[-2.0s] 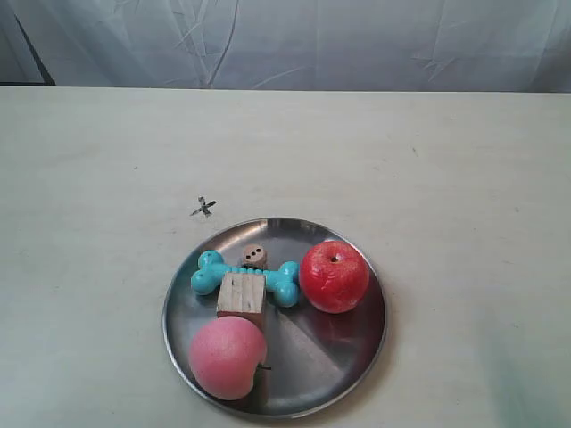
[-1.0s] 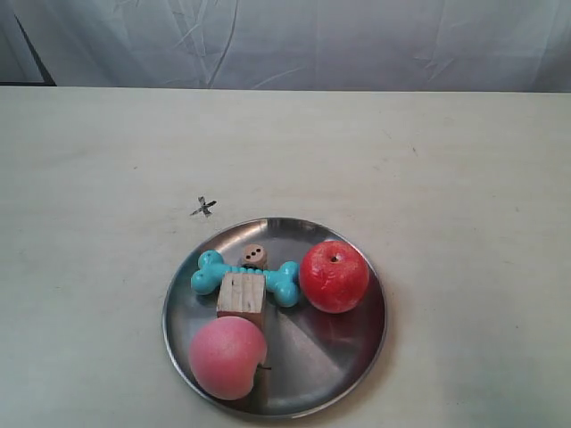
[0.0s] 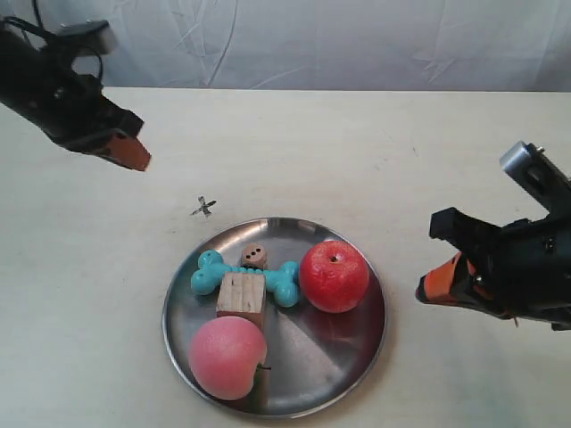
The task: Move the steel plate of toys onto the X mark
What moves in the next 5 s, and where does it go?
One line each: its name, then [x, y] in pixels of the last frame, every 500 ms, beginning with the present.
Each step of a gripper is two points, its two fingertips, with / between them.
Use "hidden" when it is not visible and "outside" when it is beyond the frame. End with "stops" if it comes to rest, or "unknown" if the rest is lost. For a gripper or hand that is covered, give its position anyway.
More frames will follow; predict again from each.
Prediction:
round steel plate: [275, 317] [275, 317] [275, 317] [275, 317] [275, 317] [275, 317] [275, 317] [271, 317] [255, 318] [245, 324] [233, 328]
red apple: [334, 276] [334, 276] [334, 276] [334, 276] [334, 276] [334, 276] [334, 276] [330, 276] [314, 274] [306, 281] [297, 284]
pink peach: [227, 358] [227, 358] [227, 358] [227, 358] [227, 358] [227, 358] [227, 358] [223, 357] [202, 355] [188, 362] [176, 366]
wooden cube: [242, 300] [242, 300] [242, 300] [242, 300] [242, 300] [242, 300] [242, 300] [238, 300] [223, 301] [212, 306] [201, 309]
turquoise toy bone: [245, 278] [245, 278] [245, 278] [245, 278] [245, 278] [245, 278] [245, 278] [242, 278] [228, 278] [219, 283] [207, 286]
small wooden die: [254, 258] [254, 258] [254, 258] [254, 258] [254, 258] [254, 258] [254, 258] [251, 258] [238, 258] [229, 263] [218, 266]
robot's left gripper: [138, 166]/[149, 167] [186, 188]/[212, 197] [200, 201]/[224, 210] [207, 226]/[230, 238] [210, 234]/[231, 250] [210, 235]/[231, 251] [212, 239]/[233, 253] [214, 241]/[232, 253] [204, 248]/[208, 251] [197, 252]/[201, 255] [182, 251]/[187, 254]
robot's right gripper: [428, 311]/[428, 311] [388, 302]/[405, 310] [375, 343]/[422, 371] [382, 382]/[430, 418] [362, 372]/[411, 404] [358, 391]/[409, 425] [347, 364]/[396, 396] [303, 379]/[354, 406] [321, 398]/[331, 405] [310, 408]/[319, 415] [302, 411]/[310, 417]

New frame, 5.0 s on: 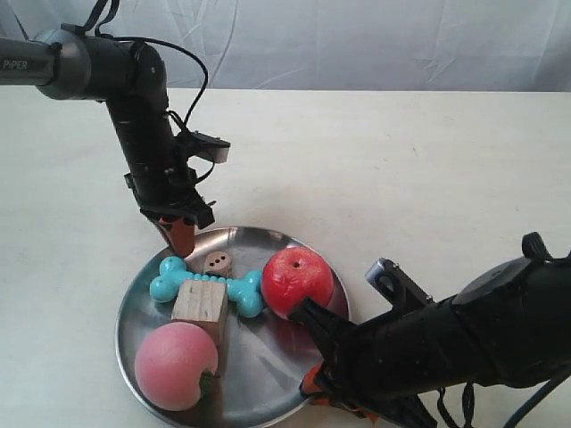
round steel plate: [233, 328] [232, 321] [221, 312] [225, 297] [224, 295] [221, 293] [197, 270] [202, 241] [203, 223] [186, 225] [207, 220]
red apple: [297, 284] [296, 275] [278, 260] [280, 248] [280, 247] [278, 245] [252, 224] [248, 211] [238, 212] [212, 235] [245, 202]
pink peach: [176, 366] [177, 363] [161, 356] [165, 344] [165, 344] [163, 342] [141, 320] [152, 288] [158, 264] [144, 256] [171, 251]
wooden cube: [201, 309] [199, 303] [185, 299] [187, 285] [186, 284] [184, 282] [159, 262] [165, 236] [168, 218] [156, 216] [177, 215]
turquoise toy bone: [207, 286] [205, 278] [193, 272] [195, 259] [194, 257] [193, 255] [167, 236] [171, 212] [173, 198] [163, 201] [179, 202]
small wooden die: [218, 266] [216, 257] [203, 250] [204, 236] [204, 235] [203, 232] [177, 214] [180, 192] [181, 181] [168, 186] [182, 186]
robot's left gripper: [182, 251]/[187, 254] [179, 241]/[184, 245] [167, 237]/[172, 241] [168, 220]/[173, 224] [167, 217]/[172, 221] [165, 215]/[170, 219] [146, 196]/[151, 201] [138, 176]/[143, 180] [151, 161]/[155, 164] [138, 176]/[142, 179] [149, 181]/[158, 186]
robot's right gripper: [302, 411]/[310, 417] [302, 404]/[309, 409] [291, 386]/[295, 389] [291, 375]/[294, 377] [291, 374]/[294, 377] [289, 371]/[292, 373] [263, 341]/[267, 344] [260, 311]/[263, 313] [262, 269]/[264, 270] [249, 266]/[251, 267] [255, 246]/[270, 261]

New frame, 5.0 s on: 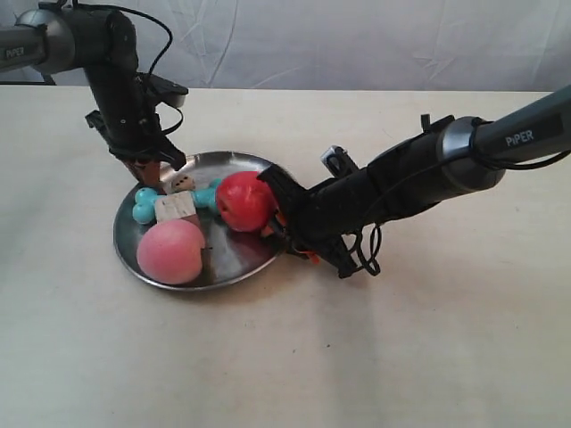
red apple: [245, 202] [277, 167] [266, 190] [264, 202] stops
pink peach: [171, 251] [215, 245] [185, 257] [156, 254] [140, 238] [144, 245] [157, 257] [155, 256] stops
wooden cube: [177, 215] [220, 212] [217, 221] [213, 227] stops
turquoise toy bone: [179, 202] [211, 200] [205, 203] [203, 206] stops
small wooden die: [182, 186] [205, 185] [204, 187] stops
robot's left gripper: [149, 181]/[158, 186] [163, 189]/[190, 198] [156, 177]/[184, 186] [150, 165]/[179, 175] [122, 135]/[154, 144] [108, 115]/[108, 115] [88, 97]/[88, 97] [21, 194]/[22, 194] [10, 190]/[11, 190] stops
robot's right gripper: [255, 246]/[270, 261] [241, 239]/[271, 267] [243, 258]/[278, 281] [256, 272]/[293, 293] [276, 282]/[317, 299] [346, 259]/[365, 260] [421, 213]/[421, 213] [464, 240]/[465, 240] [567, 204]/[568, 204] outside outside

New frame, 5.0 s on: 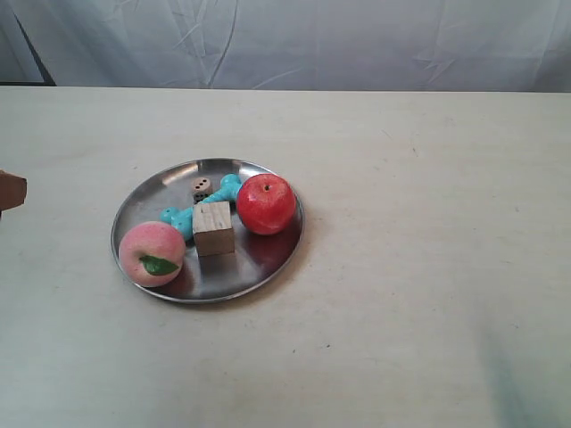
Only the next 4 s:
robot's left gripper: [10, 190]/[11, 190] [10, 190]/[11, 190] [10, 190]/[11, 190] outside outside outside stops

